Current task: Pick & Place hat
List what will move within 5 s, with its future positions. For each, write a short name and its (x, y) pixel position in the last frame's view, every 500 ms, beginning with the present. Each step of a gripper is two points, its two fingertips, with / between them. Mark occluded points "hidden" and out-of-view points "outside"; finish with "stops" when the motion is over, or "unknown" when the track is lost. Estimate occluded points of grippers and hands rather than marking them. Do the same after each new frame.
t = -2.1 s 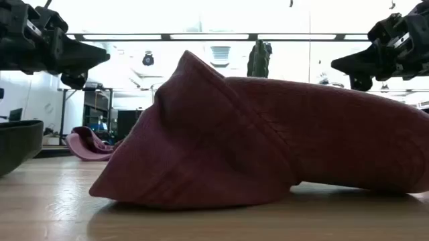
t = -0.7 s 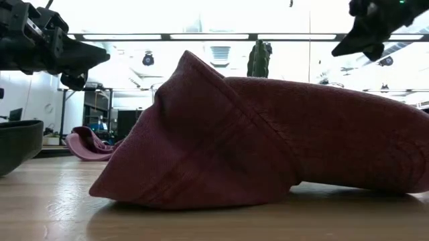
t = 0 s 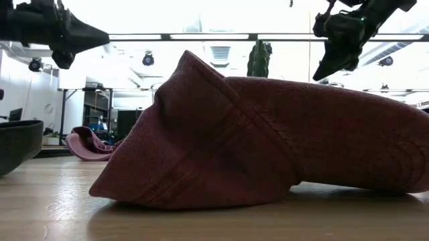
maroon visor hat: (96, 145) (96, 145) (96, 145) (96, 145) (96, 145) (96, 145) (96, 145) (96, 145) (97, 145) (108, 135) (140, 92)
robot's left gripper: (111, 45)/(111, 43) (121, 55)/(123, 54) (102, 73)/(105, 73) (82, 80)/(89, 80) (67, 110)/(84, 109) (64, 117)/(83, 116) (65, 131)/(84, 130) (69, 138)/(88, 136) (75, 157)/(89, 152) (96, 140)/(96, 140) (131, 63)/(131, 63)
robot's right gripper: (314, 80)/(314, 80) (310, 74)/(310, 75) (311, 71)/(311, 71) (311, 70)/(311, 70) (309, 68)/(309, 68) (308, 67)/(308, 67) (308, 67)/(308, 67) (308, 68)/(308, 68) (308, 68)/(308, 68) (308, 68)/(308, 68) (303, 59)/(303, 59)

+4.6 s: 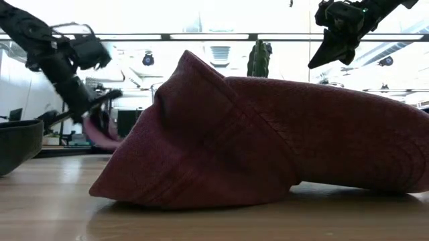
maroon visor hat: (111, 133) (148, 82) (184, 32) (200, 29) (203, 32) (203, 33) (207, 33) (218, 33) (229, 33) (233, 37) (239, 40)
robot's left gripper: (103, 130)/(103, 130) (136, 46)/(136, 46) (170, 26)/(170, 26) (187, 37)/(187, 37) (186, 37)/(186, 37) (186, 38)/(186, 38) (193, 33)/(193, 33) (203, 29)/(203, 29) (208, 29)/(208, 29) (212, 31)/(215, 26) (175, 45)/(179, 42)
robot's right gripper: (308, 68)/(308, 68) (298, 54)/(298, 54) (264, 14)/(264, 14) (250, 29)/(250, 29) (249, 25)/(249, 25) (249, 10)/(247, 27) (243, 14)/(246, 33) (244, 22)/(249, 37) (246, 29)/(247, 31) (246, 31)/(246, 31) (255, 39)/(255, 39)

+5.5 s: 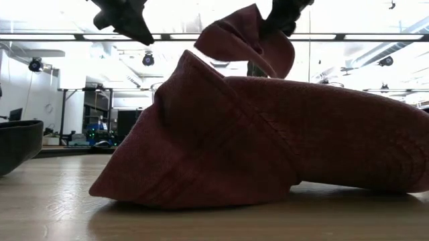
maroon visor hat: (246, 44) (235, 67) (227, 87) (225, 97) (225, 98) hidden hidden hidden hidden hidden hidden
robot's left gripper: (147, 42)/(151, 41) (143, 46)/(146, 45) (141, 47)/(144, 47) (141, 47)/(144, 47) (141, 47)/(144, 47) (141, 47)/(144, 47) (141, 47)/(144, 47) (141, 47)/(144, 47) (141, 47)/(144, 47) (140, 49)/(144, 48) (137, 56)/(141, 55)
robot's right gripper: (257, 36)/(257, 36) (237, 54)/(237, 55) (227, 83)/(227, 83) (229, 88)/(229, 88) (229, 89)/(229, 89) (231, 91)/(230, 93) (232, 91)/(230, 93) (235, 94)/(232, 96) (253, 95)/(250, 97) (300, 80)/(301, 84) (340, 91)/(352, 92)

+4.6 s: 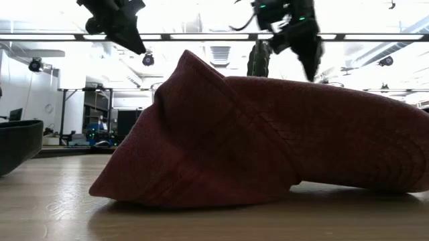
maroon visor hat: hidden hidden hidden hidden hidden hidden hidden (344, 30) (322, 14) (282, 33) (243, 60)
robot's right gripper: (311, 79)/(313, 82) (345, 96)/(359, 96) (350, 123)/(370, 124) (348, 137)/(368, 139) (353, 151)/(363, 152) (347, 140)/(348, 141) (361, 85)/(362, 85) (353, 9)/(353, 9) (333, 19)/(333, 19) (285, 31)/(285, 32) (245, 53)/(244, 53)

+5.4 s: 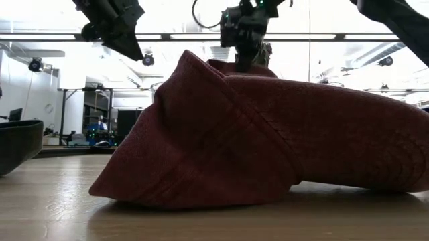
robot's right gripper: (238, 76)/(238, 76) (234, 89)/(234, 89) (235, 95)/(235, 96) (240, 101)/(240, 102) (243, 99)/(243, 103) (244, 79)/(243, 82) (214, 76)/(214, 76) (215, 99)/(215, 99) (218, 113)/(218, 113) (224, 123)/(224, 123) (227, 91)/(227, 91)

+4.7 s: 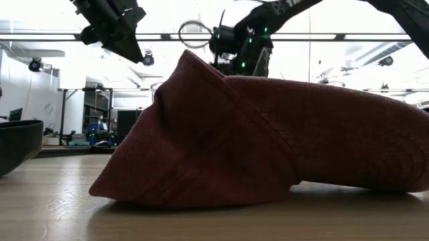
robot's left gripper: (137, 60)/(141, 59) (137, 59)/(141, 58) (145, 56)/(148, 53) (147, 16)/(149, 6) (150, 30)/(152, 19) outside outside outside outside outside outside
robot's right gripper: (223, 116)/(223, 116) (237, 74)/(237, 74) (280, 46)/(280, 46) (307, 23)/(307, 23) outside outside outside outside outside stops

